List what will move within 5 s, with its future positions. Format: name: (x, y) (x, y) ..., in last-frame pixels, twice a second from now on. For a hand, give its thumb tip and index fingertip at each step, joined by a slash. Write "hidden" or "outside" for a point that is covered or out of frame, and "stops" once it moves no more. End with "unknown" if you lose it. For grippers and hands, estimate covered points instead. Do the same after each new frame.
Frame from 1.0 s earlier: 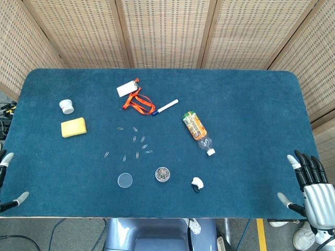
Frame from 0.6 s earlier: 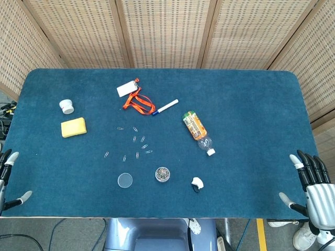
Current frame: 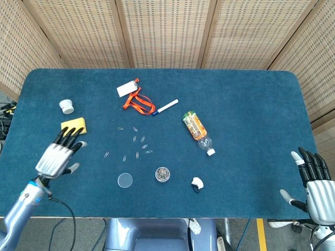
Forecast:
left robot hand: (78, 164)/(86, 144) (110, 152)/(119, 142) (123, 157)/(130, 152) (125, 158)/(131, 154) (126, 157)/(131, 154) (125, 158)/(129, 155) (124, 159)/(128, 155) (122, 157)/(126, 153) (137, 155)/(142, 150) (159, 169)/(163, 166) (157, 173)/(171, 160)
right robot hand: (281, 190)/(292, 152) (285, 188)/(297, 150) (288, 187)/(302, 149) (287, 187)/(301, 149) (287, 187)/(301, 149) (287, 188)/(300, 150) (286, 188)/(300, 150) (286, 189)/(299, 150) (287, 189)/(301, 150) stops

